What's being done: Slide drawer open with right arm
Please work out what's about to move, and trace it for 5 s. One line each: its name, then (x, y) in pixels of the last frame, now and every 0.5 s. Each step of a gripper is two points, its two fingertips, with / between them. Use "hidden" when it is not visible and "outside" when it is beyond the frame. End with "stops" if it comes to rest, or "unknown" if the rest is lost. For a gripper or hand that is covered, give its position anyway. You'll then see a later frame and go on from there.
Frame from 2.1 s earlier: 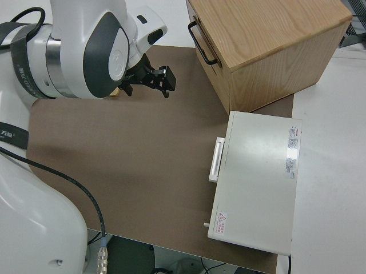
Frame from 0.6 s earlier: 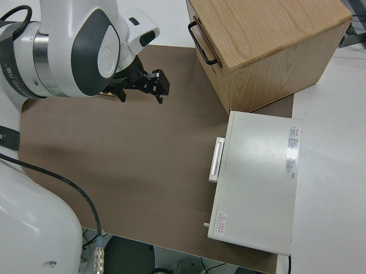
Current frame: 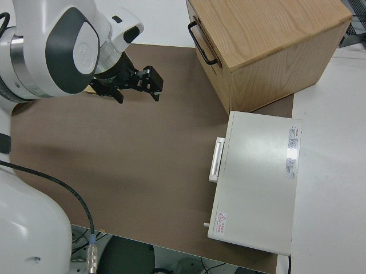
robot's right gripper: (157, 98)/(124, 101) (149, 98)/(117, 102) (136, 105)/(110, 109) (134, 108)/(116, 116) (137, 102)/(124, 115) (138, 93)/(131, 110) (130, 88)/(128, 107) (127, 82)/(130, 103) (127, 75)/(133, 95) (129, 72)/(137, 92) (136, 66)/(145, 85)

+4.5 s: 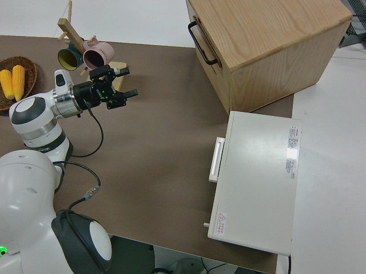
wooden drawer with black handle: (250, 31) (250, 31) (250, 31) (250, 31) (250, 31) (250, 31) (250, 31) (250, 31) (250, 31) (247, 32) (242, 35)
robot's right gripper: (130, 71)/(138, 91) (137, 66)/(146, 85) (151, 60)/(159, 78) (162, 54)/(168, 72) (175, 47)/(181, 66) (186, 42)/(191, 61) (198, 36)/(202, 55) (201, 35)/(204, 52) (207, 38)/(208, 45) (208, 40)/(208, 44) (204, 42)/(205, 45)

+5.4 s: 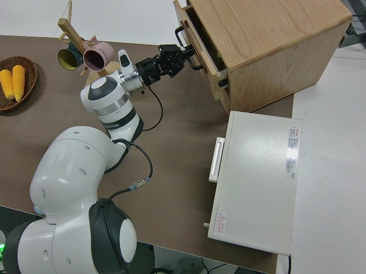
wooden drawer with black handle: (238, 37) (227, 41) (215, 46) (202, 52) (190, 57) (184, 61) (178, 63) (173, 66) stops
small green carton: (224, 51) (214, 56) (202, 61) (190, 67) (178, 72) (172, 75) (167, 78) (162, 81) stops
robot's right gripper: (194, 46)/(195, 50) (182, 52)/(183, 55) (171, 58)/(172, 61) (155, 67)/(156, 69) (145, 71)/(145, 73) (136, 76)/(137, 78) (130, 79)/(130, 81) (128, 81)/(129, 83) (123, 76)/(127, 86) (114, 72)/(123, 89) (109, 75)/(119, 92)

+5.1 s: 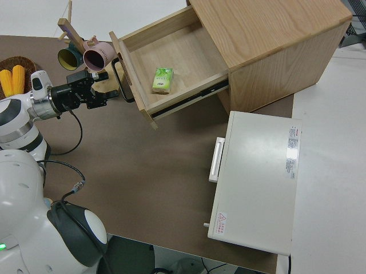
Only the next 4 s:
robot's right gripper: (109, 76)/(118, 93) (103, 87)/(110, 103) (103, 100)/(104, 115) (105, 102)/(94, 114) (115, 101)/(96, 109) (133, 98)/(107, 103) (155, 99)/(124, 98) (174, 102)/(142, 98) (174, 103)/(142, 98)

